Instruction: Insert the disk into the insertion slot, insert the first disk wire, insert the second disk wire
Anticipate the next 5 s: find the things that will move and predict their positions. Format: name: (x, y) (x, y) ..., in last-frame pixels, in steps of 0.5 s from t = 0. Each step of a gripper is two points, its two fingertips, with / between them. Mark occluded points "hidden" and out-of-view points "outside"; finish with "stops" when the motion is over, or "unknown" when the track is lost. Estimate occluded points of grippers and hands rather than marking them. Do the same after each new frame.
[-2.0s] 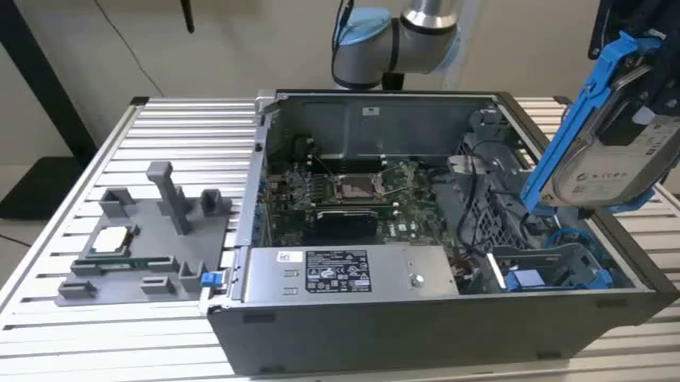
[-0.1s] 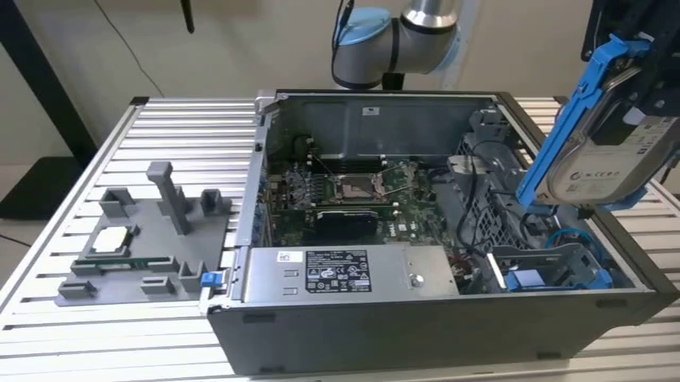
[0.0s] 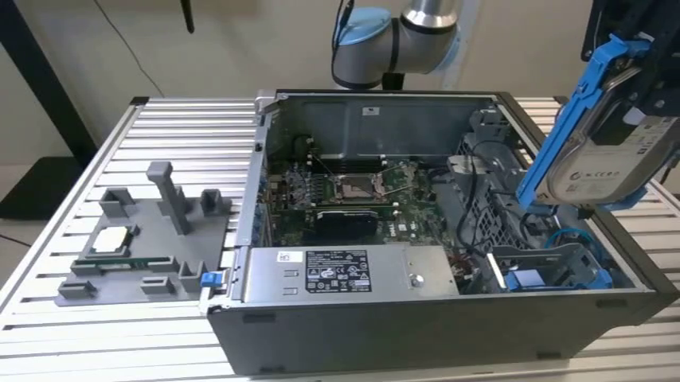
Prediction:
hard disk in blue caddy: (625, 129) (618, 141) (614, 148) (610, 154) (607, 159) (603, 164) (600, 169) (597, 173) (597, 173) (596, 176) (593, 179)
gripper: (594, 135)/(594, 135) (588, 144)/(588, 144) (583, 151)/(583, 151) (580, 156)/(580, 156) (577, 161)/(577, 161) (574, 166)/(574, 166) (570, 170)/(570, 170) (568, 174)/(568, 174) (568, 174)/(568, 174) (567, 176)/(567, 176) (564, 181)/(564, 181)

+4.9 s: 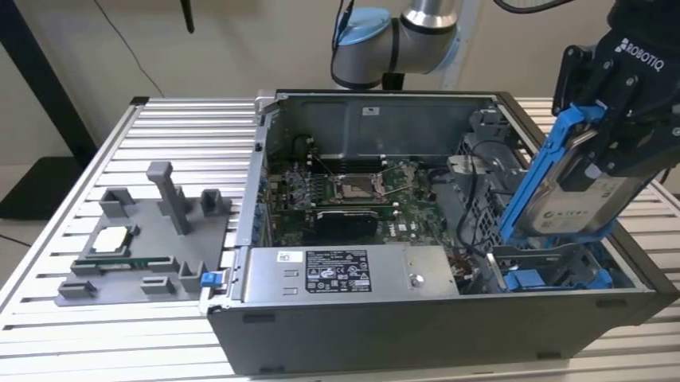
hard disk in blue caddy: (594, 178) (591, 184) (589, 189) (587, 193) (585, 197) (583, 201) (581, 205) (579, 209) (577, 213) (574, 218) (570, 224)
gripper: (564, 180)/(564, 180) (563, 185)/(563, 185) (561, 191)/(561, 191) (560, 195)/(560, 195) (561, 198)/(561, 198) (560, 203)/(560, 203) (558, 207)/(558, 207) (558, 210)/(558, 210) (556, 214)/(556, 214) (552, 219)/(552, 219) (548, 225)/(548, 225)

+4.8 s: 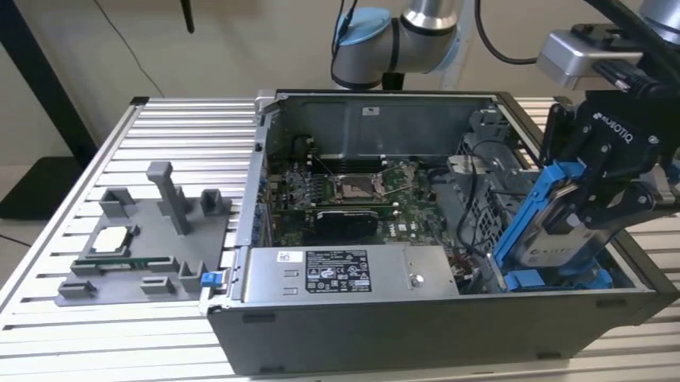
hard disk in blue caddy: (572, 222) (568, 227) (566, 231) (565, 232) (565, 232) (562, 238) (557, 245) (548, 257) (540, 268) (531, 280) (528, 284)
gripper: (550, 223)/(550, 223) (546, 228)/(546, 228) (543, 232)/(543, 232) (542, 233)/(542, 233) (542, 233)/(542, 233) (542, 233)/(542, 233) (529, 195)/(572, 261) (530, 194)/(574, 259) (535, 185)/(581, 251) (539, 176)/(587, 242) (539, 174)/(587, 240)

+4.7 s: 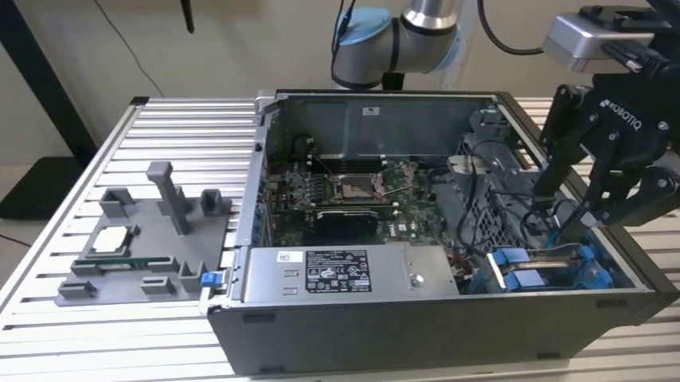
gripper: (539, 175)/(588, 241) (537, 172)/(584, 236) (531, 164)/(576, 224) (529, 161)/(573, 220) (527, 161)/(570, 220) (525, 166)/(567, 224) (525, 164)/(566, 223) (530, 161)/(571, 220) (529, 163)/(568, 223) (527, 165)/(564, 225) (539, 201)/(539, 201)

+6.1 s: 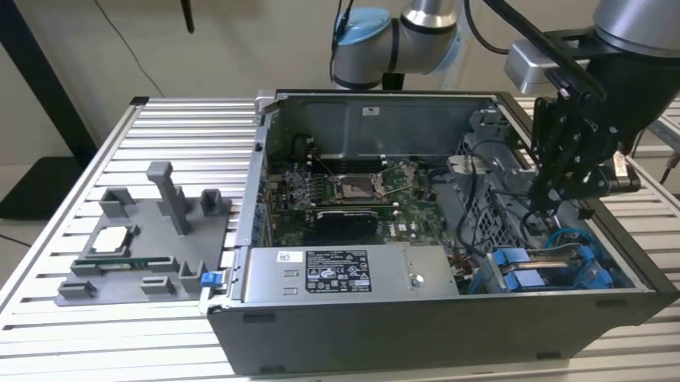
gripper: (540, 202)/(540, 202) (541, 203)/(541, 203) (543, 207)/(543, 207) (543, 208)/(543, 208) (545, 210)/(545, 210) (551, 214)/(551, 214) (554, 218)/(554, 218) (555, 220)/(555, 220) stops

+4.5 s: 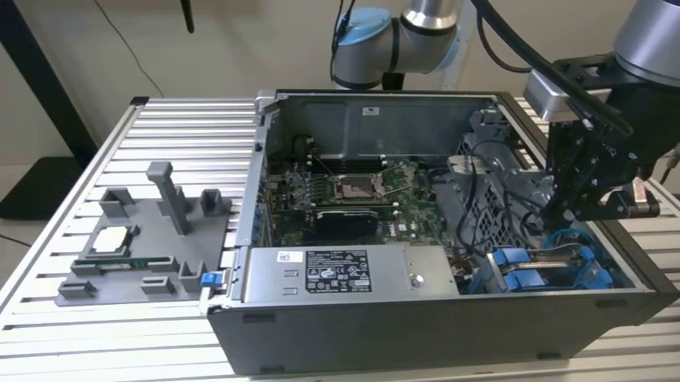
black disk cable: (533, 214) (534, 216) (535, 218) (536, 220) (538, 222) stops
gripper: (555, 221)/(555, 221) (555, 224)/(555, 224) (558, 229)/(558, 229) (563, 236)/(563, 236) (567, 240)/(567, 240) (568, 244)/(568, 244) stops

